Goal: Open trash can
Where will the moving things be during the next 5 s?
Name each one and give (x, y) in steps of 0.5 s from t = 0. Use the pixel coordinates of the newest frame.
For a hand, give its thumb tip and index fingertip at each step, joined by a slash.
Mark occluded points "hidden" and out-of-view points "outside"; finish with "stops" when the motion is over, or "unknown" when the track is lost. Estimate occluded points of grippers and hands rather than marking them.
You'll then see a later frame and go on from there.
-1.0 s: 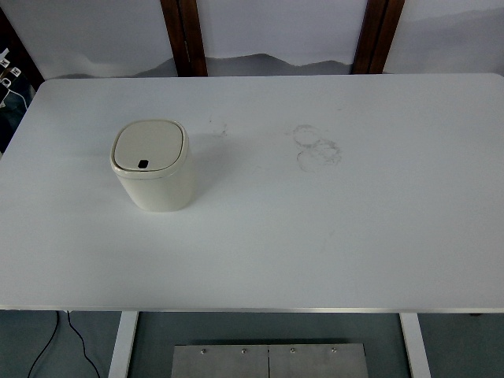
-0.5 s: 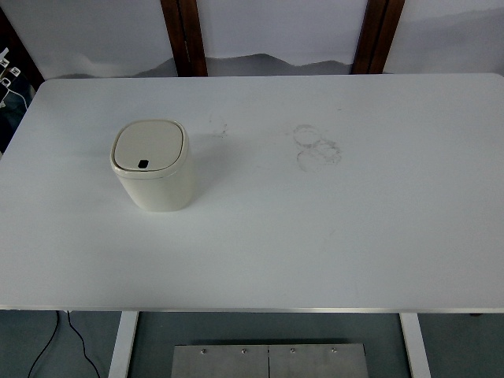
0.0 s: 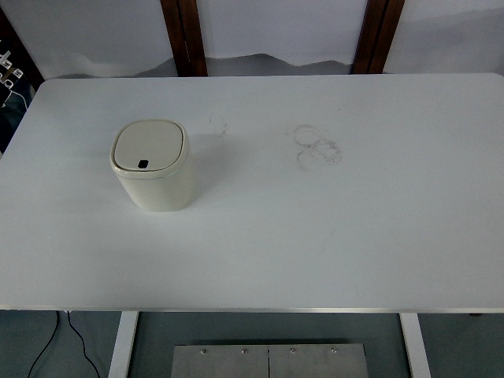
black and white robot hand: (28, 72)/(31, 60) (31, 74)/(35, 63) (36, 65)/(40, 57) (74, 71)/(72, 70) (113, 78)/(104, 84) (132, 97)/(122, 100) (138, 126)/(131, 118) (144, 154)/(139, 136) (145, 169)/(141, 146) (143, 175)/(139, 150) (144, 180)/(139, 155)

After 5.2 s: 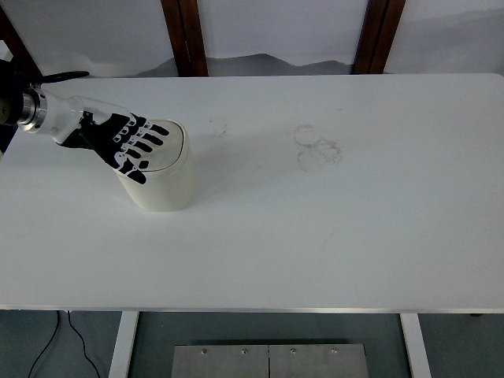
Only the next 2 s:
cream trash can lid: (148, 146) (146, 128) (145, 111) (144, 104) (144, 104)
black and white robot hand: (144, 182)/(139, 157) (145, 157)/(141, 131) (139, 89)/(133, 65) outside outside

